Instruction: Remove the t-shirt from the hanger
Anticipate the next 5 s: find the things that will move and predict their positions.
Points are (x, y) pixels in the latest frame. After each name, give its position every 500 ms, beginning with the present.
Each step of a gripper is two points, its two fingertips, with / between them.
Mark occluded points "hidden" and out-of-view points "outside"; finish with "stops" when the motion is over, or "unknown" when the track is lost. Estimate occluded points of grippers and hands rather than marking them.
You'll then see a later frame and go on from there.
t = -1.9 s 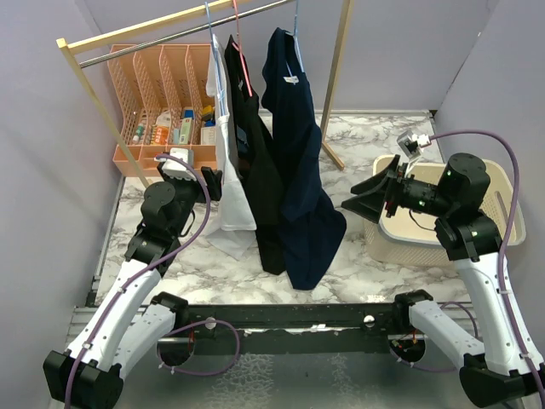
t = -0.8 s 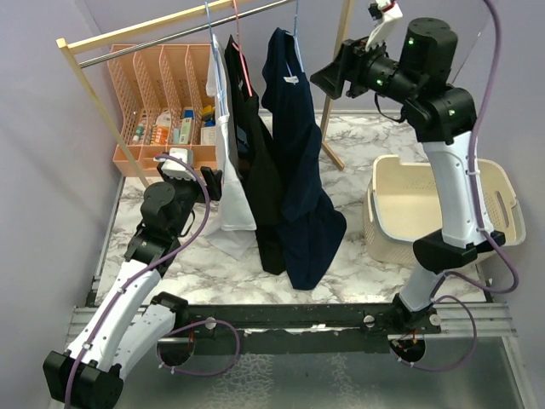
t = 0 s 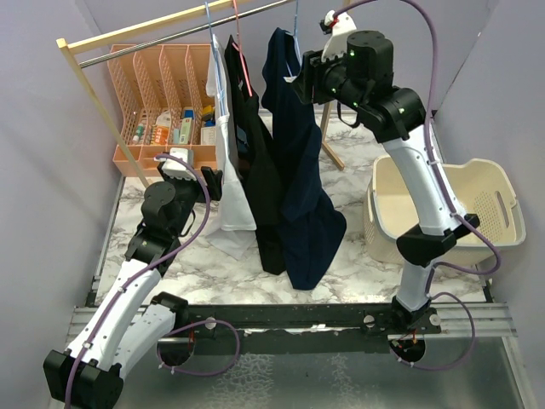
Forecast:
navy t-shirt: (301, 170) (301, 158) (305, 147) (332, 165) (344, 196) (344, 232) (331, 235) (299, 222) (282, 236) (276, 244) (271, 246)
light blue hanger: (295, 55) (296, 55) (307, 41) (340, 84) (343, 135) (322, 186) (313, 198) (279, 187) (255, 203) (246, 215) (237, 221)
pink hanger: (243, 75) (243, 75) (243, 75) (243, 75) (241, 76) (238, 77) (232, 78) stops
robot's left gripper: (196, 168)/(220, 170) (197, 168)/(219, 170) (196, 166)/(217, 168) (194, 158)/(221, 166) (274, 106)/(282, 136) (334, 148)/(338, 176) (343, 175)/(344, 177) (307, 150)/(308, 151) (287, 173)/(288, 175) (281, 187)/(281, 189) (266, 191)/(266, 193)
robot's right gripper: (294, 82)/(308, 78) (307, 78)/(308, 78) (317, 57)/(317, 57) (350, 85)/(350, 85) (367, 191)/(367, 191) (358, 214)/(358, 214) (351, 218)/(356, 208) (367, 234)/(383, 213) (367, 220)/(390, 203) (350, 204)/(354, 201) (371, 187)/(371, 187)

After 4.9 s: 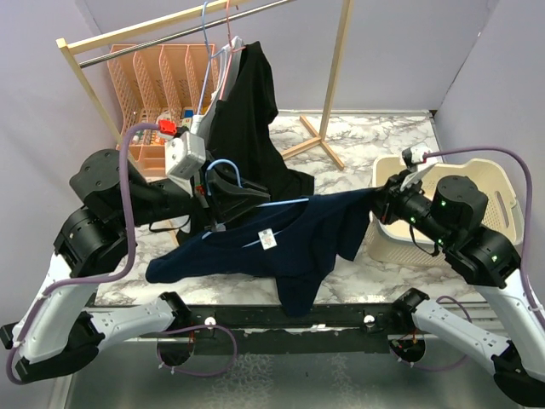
navy t-shirt: (272, 245) (264, 249) (257, 265) (255, 277) (258, 276) (267, 263) (272, 255) stops
light blue hanger: (238, 221) (233, 221) (253, 213) (285, 212) (298, 221) (320, 207) (350, 182) (349, 124) (339, 55) (320, 32) (308, 39)
robot's left gripper: (270, 192)/(270, 194) (241, 196)/(241, 198) (248, 191)/(249, 192) (311, 184)/(311, 185) (325, 205)/(325, 206) (329, 154)/(337, 184) (243, 140)/(272, 160) (207, 179)/(230, 190) (205, 206)/(211, 208) (213, 210)/(223, 214) (216, 213)/(226, 218)
robot's right gripper: (363, 190)/(363, 190) (399, 185)/(399, 185) (357, 202)/(358, 201) (366, 217)/(377, 205) (353, 228)/(363, 209) (360, 221)/(360, 221) (390, 222)/(390, 222) (361, 148)/(361, 148) (351, 75)/(351, 75) (325, 53)/(325, 53) (312, 84)/(318, 83)

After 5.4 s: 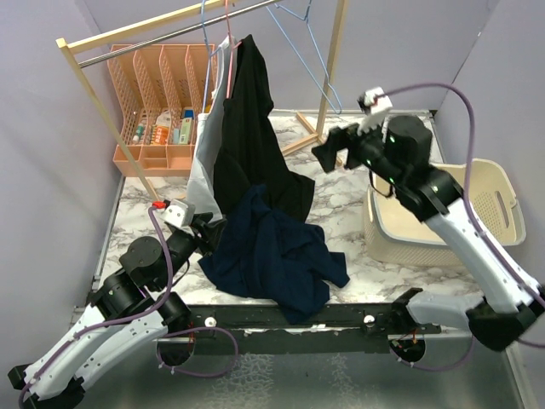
navy t-shirt: (272, 255) (272, 255) (271, 257) (270, 259) (269, 262) (289, 230) (346, 181) (401, 182) (426, 204) (422, 211) (422, 211)
black t-shirt: (257, 160) (257, 160) (257, 161) (258, 161) (258, 162) (260, 165) (263, 169) stops
robot's right gripper: (312, 147)/(342, 136) (296, 253)/(311, 238) (276, 268)/(294, 248) (267, 263)/(283, 240) (271, 271)/(272, 270) (287, 232)/(288, 232) (344, 160)/(345, 160) (424, 147)/(424, 147) (428, 200)/(428, 200) (405, 165)/(429, 180) (369, 133)/(369, 133)

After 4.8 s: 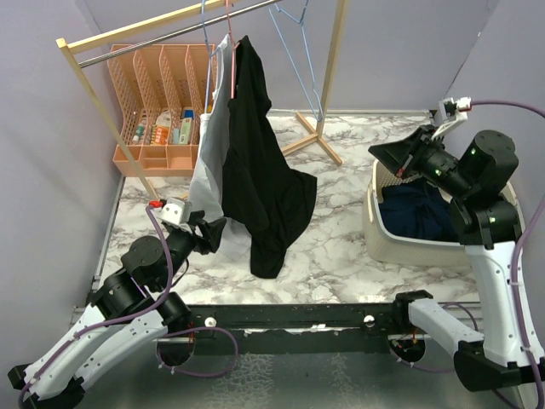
black t-shirt: (263, 170) (263, 170) (263, 170) (264, 170) (268, 167) (268, 164) (268, 160) (272, 156) (292, 172) (316, 230) (312, 246)
pink hanger: (234, 78) (234, 78) (234, 78) (236, 77) (244, 75) (249, 75) (253, 74) (266, 75) (289, 108) (299, 194) (284, 220)
robot's left gripper: (207, 211)/(225, 217) (207, 211)/(225, 217) (207, 211)/(225, 217) (207, 211)/(225, 217) (207, 211)/(225, 217) (207, 211)/(225, 217) (207, 211)/(225, 217) (206, 211)/(225, 217) (205, 210)/(230, 220) (236, 196)/(257, 220) (290, 188)/(301, 216)
robot's right gripper: (372, 146)/(372, 146) (330, 125)/(332, 117) (226, 128)/(251, 112) (221, 130)/(247, 121) (253, 124)/(265, 121) (266, 110)/(276, 107) (266, 103)/(266, 103) (282, 88)/(282, 88) (311, 133)/(311, 133) (347, 232)/(347, 232) (333, 249)/(333, 249)

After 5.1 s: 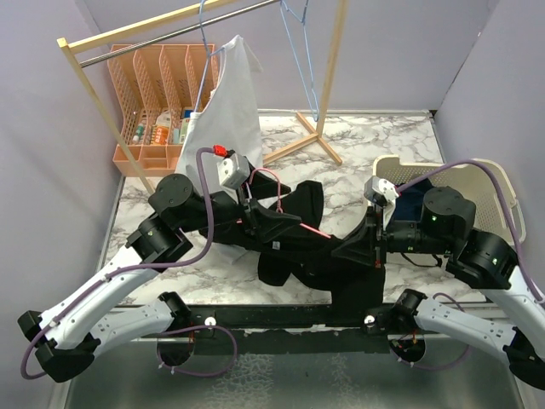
black t-shirt: (310, 247) (290, 250) (270, 254) (261, 258) (260, 254) (247, 264) (239, 274) stops
pink hanger: (279, 222) (265, 222) (246, 227) (235, 231) (225, 228) (224, 228) (263, 231) (278, 233) (300, 214) (328, 185) (306, 128)
robot's left gripper: (293, 191)/(302, 218) (296, 209)/(296, 210) (256, 203)/(256, 203) (261, 209)/(261, 209) (240, 207)/(240, 207) (220, 203)/(220, 203) (284, 205)/(284, 205) (303, 212)/(303, 212) (286, 188)/(293, 216) (231, 195)/(250, 215) (220, 220)/(239, 232)
robot's right gripper: (331, 249)/(331, 249) (328, 246)/(328, 245) (338, 255)/(340, 244) (333, 240)/(333, 239) (360, 217)/(360, 217) (345, 227)/(353, 223) (361, 229)/(373, 205) (321, 249)/(329, 224) (345, 246)/(348, 237) (338, 216)/(345, 210) (302, 164)/(310, 158)

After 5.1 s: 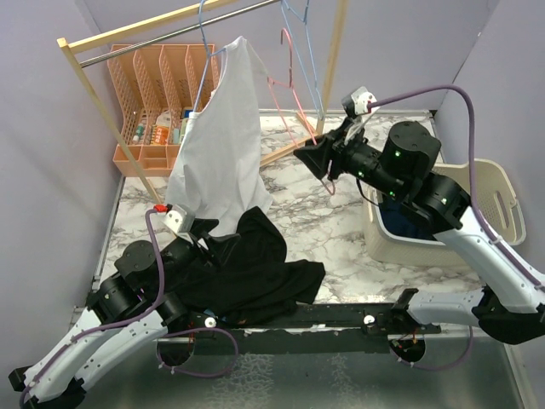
black t-shirt: (238, 276) (238, 276) (238, 276) (238, 276) (238, 276) (238, 276) (238, 276) (238, 276) (240, 275) (281, 241) (317, 206)
pink hanger: (300, 116) (287, 70) (280, 50) (278, 53) (277, 61) stops
robot's left gripper: (221, 221)/(239, 233) (220, 221)/(238, 233) (218, 222)/(236, 234) (218, 223)/(236, 234) (217, 222)/(235, 234) (216, 222)/(235, 233) (207, 220)/(225, 229) (196, 219)/(214, 226) stops
robot's right gripper: (297, 148)/(304, 142) (275, 95)/(285, 89) (269, 82)/(279, 77) (265, 83)/(274, 78) (276, 107)/(306, 91) (288, 190)/(306, 166) (266, 285)/(279, 259) (249, 290)/(260, 263) (254, 286)/(254, 285) (304, 207)/(305, 207) (362, 143)/(363, 143)

